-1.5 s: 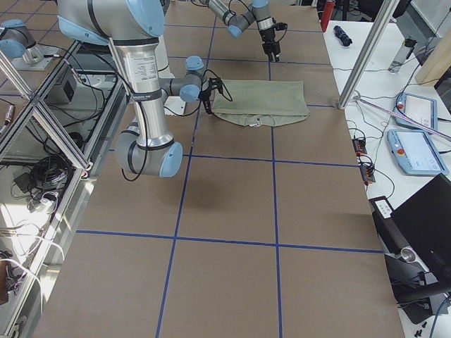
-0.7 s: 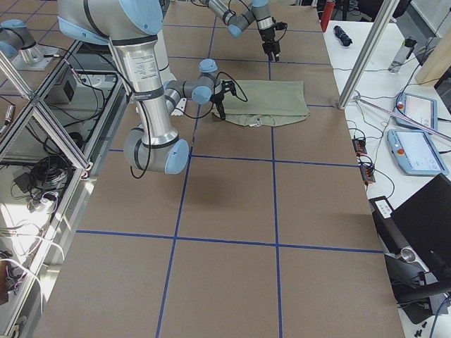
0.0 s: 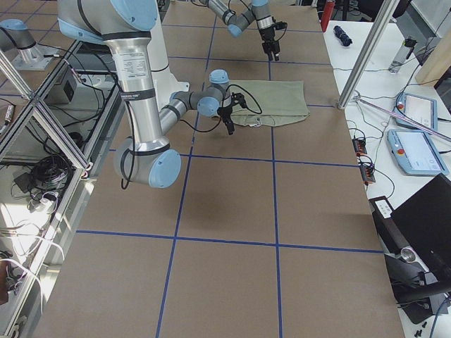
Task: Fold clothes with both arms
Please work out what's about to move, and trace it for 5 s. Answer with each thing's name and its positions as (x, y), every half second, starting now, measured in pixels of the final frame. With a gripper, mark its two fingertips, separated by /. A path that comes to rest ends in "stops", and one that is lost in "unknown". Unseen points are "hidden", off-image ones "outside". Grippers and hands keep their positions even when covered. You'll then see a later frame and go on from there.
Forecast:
robot's right gripper: (225, 123)/(231, 134) (230, 121)/(237, 132) (246, 103)/(251, 114) (249, 101)/(254, 112) (249, 108)/(253, 118) (248, 118)/(253, 127) (251, 131)/(258, 141) (249, 117)/(250, 129) (235, 105)/(228, 116) (223, 107)/(215, 115) (224, 109)/(216, 117)

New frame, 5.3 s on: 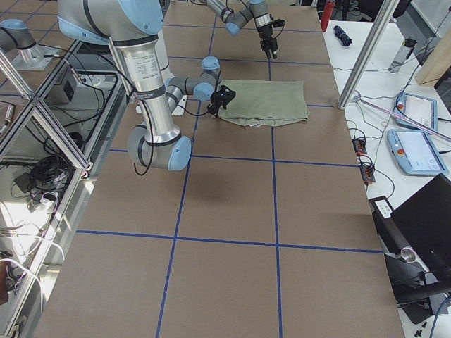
olive green shirt: (261, 102) (261, 102) (261, 102) (260, 103) (256, 105) (255, 105) (253, 105) (249, 104) (244, 103) (246, 103) (249, 104)
robot's left gripper: (270, 59)/(275, 60) (270, 59)/(275, 59) (269, 59)/(275, 59) (255, 62)/(261, 62) (226, 74)/(232, 75) (210, 80)/(215, 82) (206, 82)/(210, 85) (208, 84)/(208, 84) (203, 75)/(203, 76) (199, 62)/(199, 62) (226, 63)/(227, 63)
robot's right gripper: (225, 110)/(217, 117) (222, 114)/(220, 116) (221, 113)/(220, 114) (218, 111)/(218, 112) (213, 112)/(212, 112) (212, 112)/(211, 113) (212, 112)/(211, 113) (211, 112)/(211, 113) (205, 109)/(205, 109) (204, 101)/(203, 102) (230, 97)/(229, 98)

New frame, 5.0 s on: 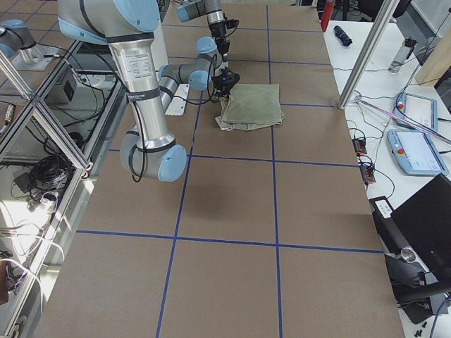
olive green shirt: (249, 104) (255, 105) (258, 105) stops
robot's left gripper: (226, 63)/(226, 63) (257, 68)/(257, 68) (265, 71)/(265, 71) (277, 77)/(277, 77) (284, 72)/(288, 73) (280, 63)/(283, 63) (279, 61)/(282, 61) (279, 60)/(282, 60) (278, 60)/(281, 60) (274, 54)/(276, 55) (273, 36)/(272, 39)
robot's right gripper: (230, 97)/(229, 98) (258, 105)/(257, 106) (271, 110)/(270, 111) (283, 115)/(279, 120) (294, 109)/(288, 123) (278, 105)/(274, 112) (261, 106)/(261, 106) (277, 114)/(277, 114) (297, 118)/(297, 118) (301, 135)/(301, 135) (306, 168)/(306, 168)

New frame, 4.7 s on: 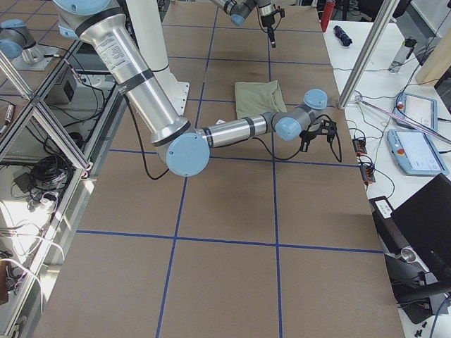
robot's left gripper: (274, 47)/(274, 49) (270, 28)/(269, 31) (268, 18)/(266, 21) (267, 4)/(264, 8) outside/(262, 4) outside/(265, 3) outside/(265, 2) outside/(262, 1) outside/(261, 2) stops
robot's right gripper: (303, 149)/(303, 149) (305, 184)/(305, 184) (286, 205)/(287, 213) (271, 204)/(274, 226) (267, 199)/(271, 220) (267, 196)/(271, 217) (267, 192)/(271, 213) (265, 195)/(268, 216) stops

